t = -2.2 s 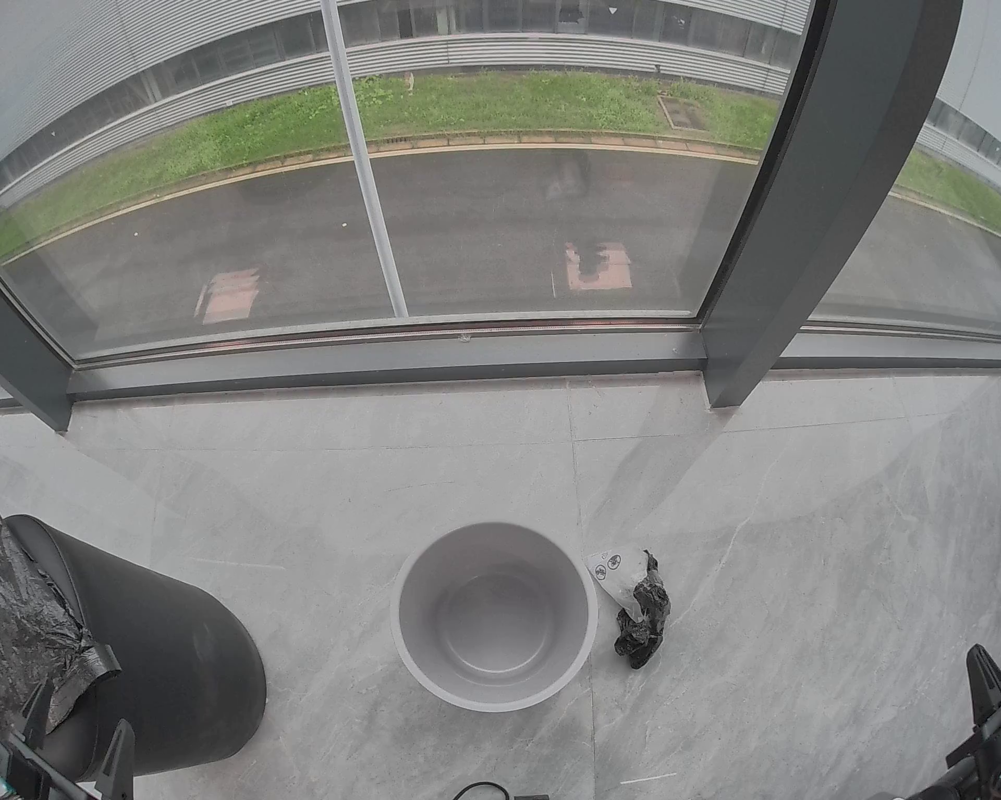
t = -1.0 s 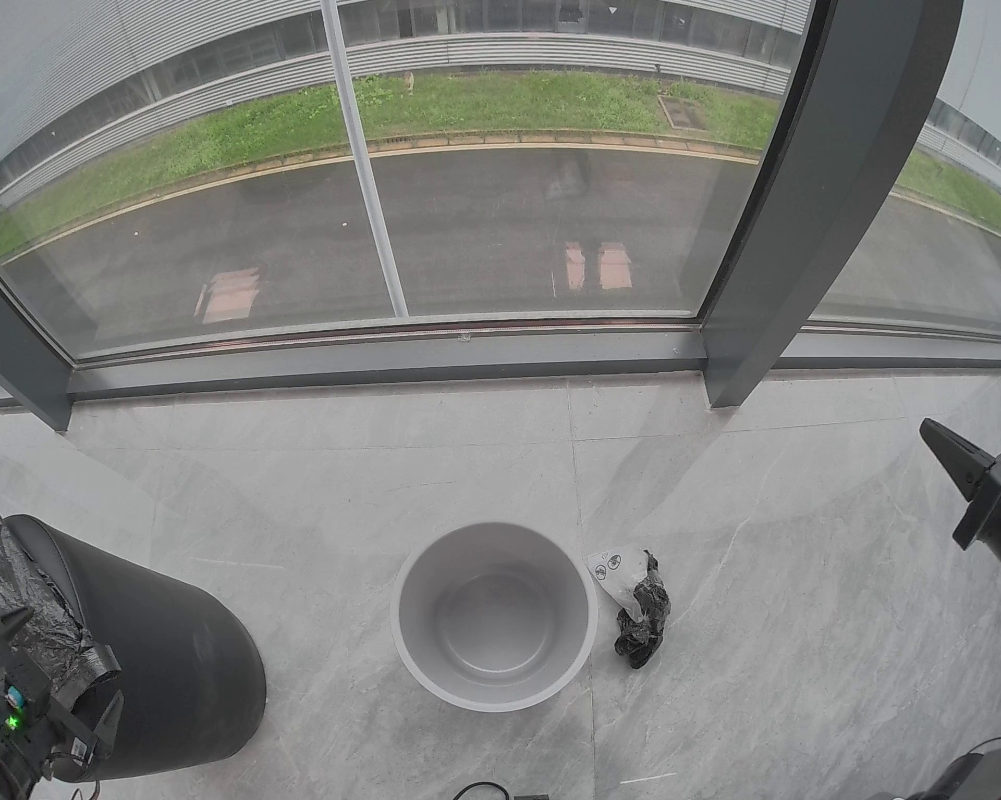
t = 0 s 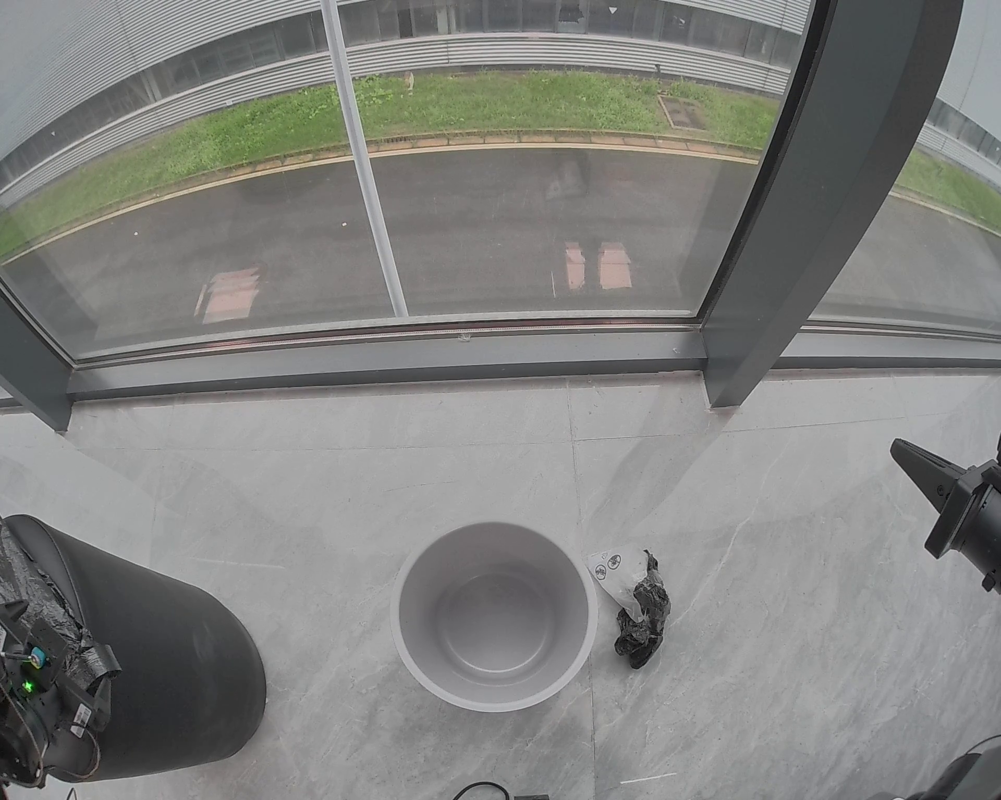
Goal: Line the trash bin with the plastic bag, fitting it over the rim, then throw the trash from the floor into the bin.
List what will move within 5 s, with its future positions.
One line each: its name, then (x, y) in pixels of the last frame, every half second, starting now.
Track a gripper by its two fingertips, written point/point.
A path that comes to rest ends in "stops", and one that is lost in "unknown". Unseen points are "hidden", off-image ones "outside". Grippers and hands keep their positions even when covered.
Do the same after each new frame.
black plastic bag: (34, 633) (32, 620) (29, 607) (42, 571) (140, 440) (286, 318) (283, 289) (276, 283) (273, 277) (270, 282) (267, 287)
robot's left gripper: (32, 608)/(106, 677) (34, 598)/(105, 661) (74, 620)/(78, 623) (45, 483)/(47, 481) (102, 248)/(103, 242) (215, 154)/(217, 147) (232, 152)/(234, 144) (224, 127)/(226, 119) (210, 123)/(211, 115) stops
robot's right gripper: (897, 445)/(899, 444) (897, 445)/(899, 444) (898, 444)/(900, 443) (898, 443)/(900, 443) (874, 451)/(876, 450) (691, 476)/(695, 474) (510, 551)/(515, 548) (424, 535)/(466, 511) (353, 574)/(460, 512) (393, 535)/(498, 481) (412, 487)/(441, 475)

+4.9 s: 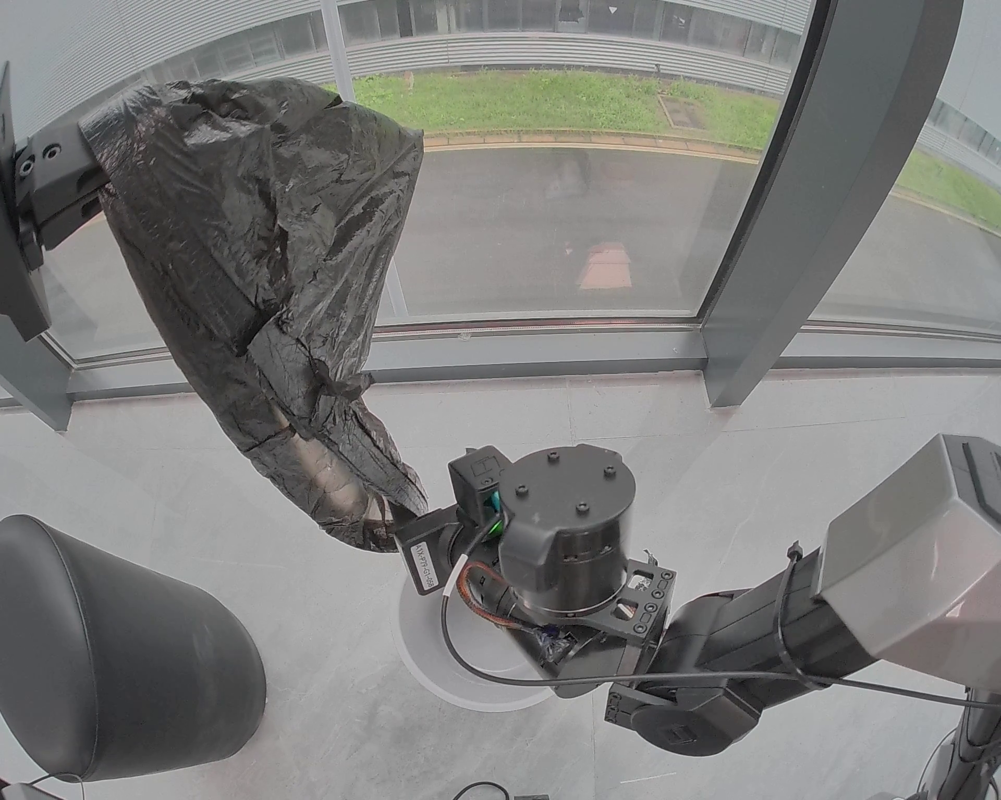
black plastic bag: (266, 278) (274, 322) (325, 433) (399, 578) (447, 667) (468, 694) (470, 676) (473, 658) (473, 640) (461, 620) (443, 612)
robot's left gripper: (210, 127)/(212, 119) (204, 151)/(206, 144) (225, 228)/(227, 221) (236, 442)/(237, 440) (262, 583)/(263, 582) (307, 636)/(309, 636) (365, 629)/(368, 628) (389, 604)/(392, 602) (400, 574)/(402, 572) (398, 545)/(400, 544) (373, 530)/(376, 529)
robot's right gripper: (393, 487)/(465, 457) (446, 512)/(451, 510) (507, 603)/(511, 600) (607, 696)/(610, 691) (673, 751)/(674, 747) (643, 739)/(644, 736) (603, 711)/(605, 709) (570, 681)/(572, 680) (545, 642)/(548, 640) (517, 622)/(520, 621) (489, 628)/(492, 627)

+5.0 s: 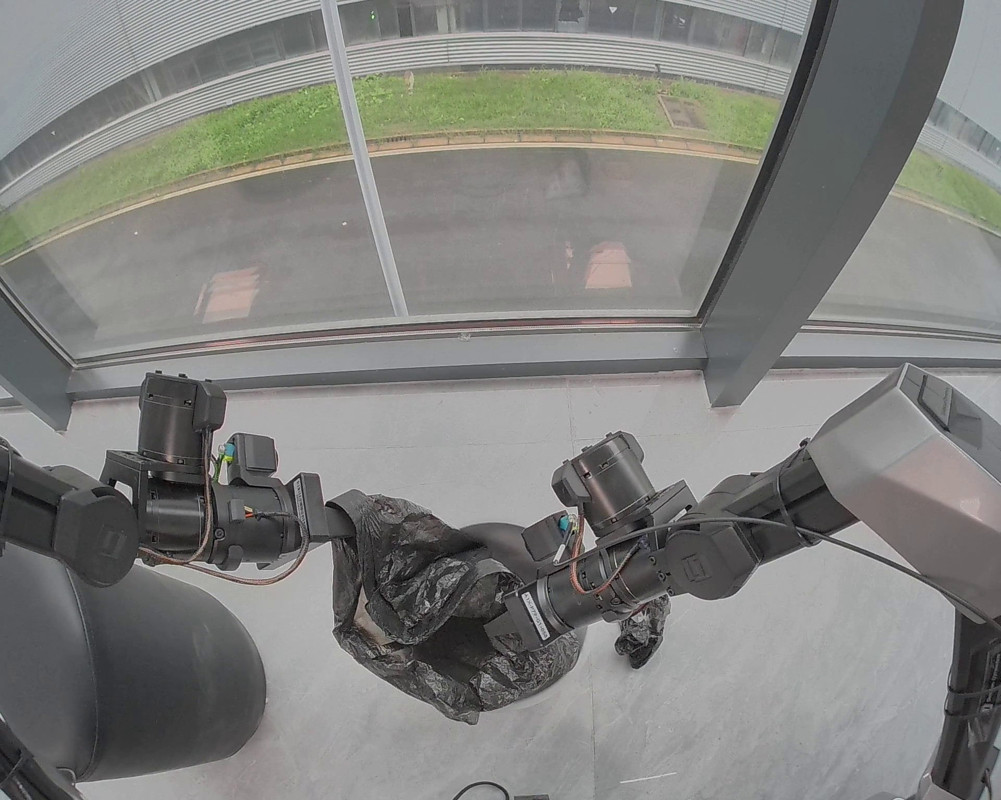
black plastic bag: (443, 612) (460, 634) (473, 652) (483, 662) (486, 662) (490, 662) (495, 657) (498, 649) stops
robot's left gripper: (373, 530)/(376, 529) (380, 582)/(383, 581) (393, 643)/(396, 643) (406, 645)/(409, 644) (412, 665)/(415, 664) (418, 637)/(421, 636) (416, 631)/(419, 630) (416, 626)/(418, 625) stops
robot's right gripper: (489, 628)/(492, 627) (547, 633)/(550, 631) (570, 652)/(572, 651) (581, 658)/(584, 656) (580, 660)/(582, 658) (582, 650)/(584, 648) (589, 630)/(591, 629) (596, 621)/(599, 619) (600, 615)/(603, 613) (589, 620)/(619, 603) (584, 616)/(648, 580)

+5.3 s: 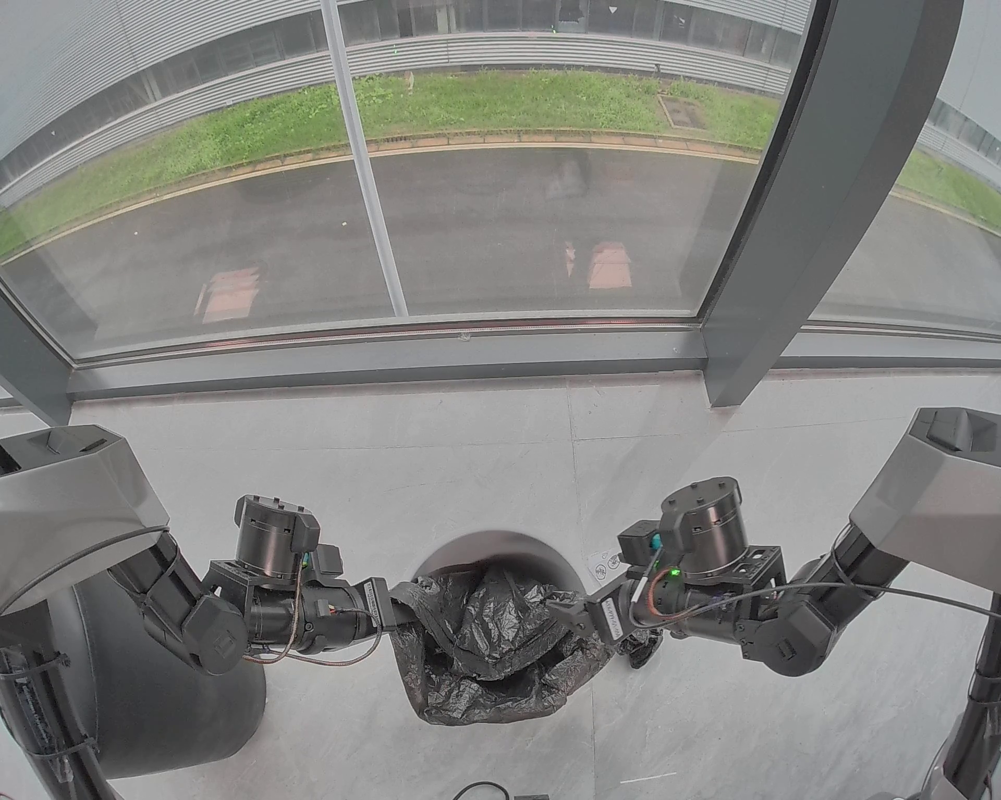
black plastic bag: (496, 645) (495, 645) (494, 644) (494, 643) (494, 642) (495, 638) (496, 627) (497, 616) stops
robot's left gripper: (415, 618)/(418, 617) (414, 615)/(416, 614) (413, 614)/(416, 613) (414, 613)/(416, 612) (414, 611)/(417, 610) (414, 611)/(417, 610) (415, 604)/(417, 603) (413, 603)/(415, 602) (403, 586)/(406, 584) stops
robot's right gripper: (553, 604)/(620, 560) (475, 640)/(538, 580) (459, 671)/(518, 608) (452, 661)/(509, 603) (472, 627)/(533, 574) (496, 590)/(564, 538) (513, 540)/(585, 493) (520, 509)/(594, 465) (522, 497)/(595, 457) (524, 510)/(594, 471) (522, 507)/(594, 470)

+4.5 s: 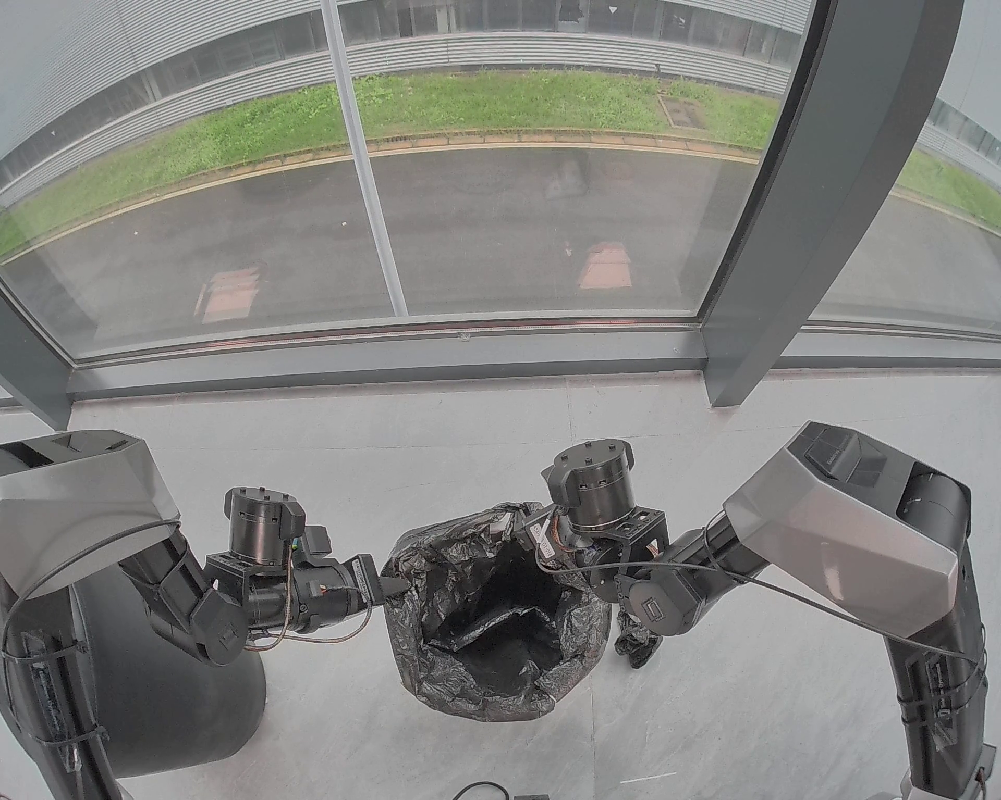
robot's left gripper: (404, 588)/(407, 587) (397, 589)/(399, 588) (372, 598)/(423, 575) (354, 585)/(405, 564) (335, 600)/(389, 589) (337, 606)/(392, 597) (292, 567)/(352, 559) (276, 545)/(336, 533) (277, 546)/(335, 531) (279, 552)/(337, 538) (281, 557)/(339, 542)
robot's right gripper: (524, 510)/(594, 471) (522, 507)/(594, 470) (522, 504)/(594, 468) (519, 502)/(592, 466) (515, 502)/(588, 466) (513, 507)/(587, 470) (446, 558)/(527, 510) (424, 599)/(498, 550) (412, 579)/(485, 535) (427, 568)/(497, 529) (439, 578)/(507, 540)

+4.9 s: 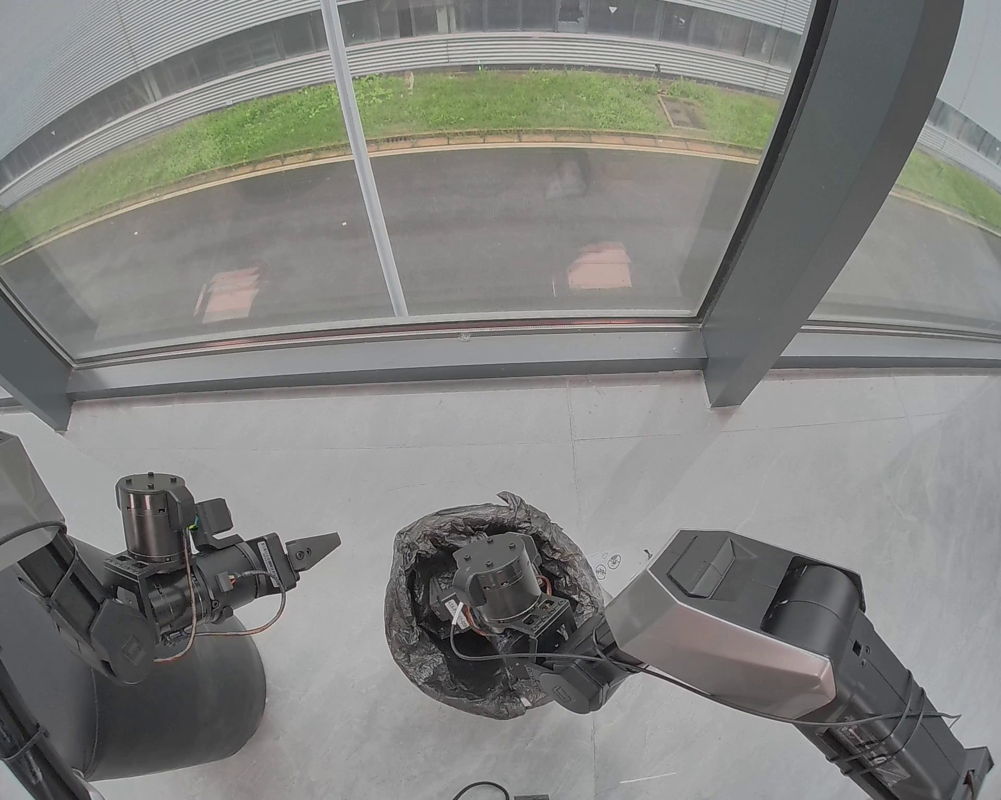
robot's left gripper: (281, 556)/(339, 541) (281, 558)/(339, 543) (283, 560)/(341, 546) (284, 562)/(342, 547) (284, 562)/(342, 547) (285, 563)/(343, 549) (288, 569)/(346, 555) (288, 565)/(346, 551) (290, 571)/(347, 557) stops
robot's right gripper: (439, 577)/(506, 539) (437, 594)/(504, 554) (476, 642)/(547, 588) (610, 621)/(680, 570) (636, 582)/(693, 531) (599, 540)/(653, 501) (587, 528)/(647, 509) (591, 528)/(653, 512) (602, 569)/(662, 547) (610, 613)/(669, 592) (610, 627)/(669, 611)

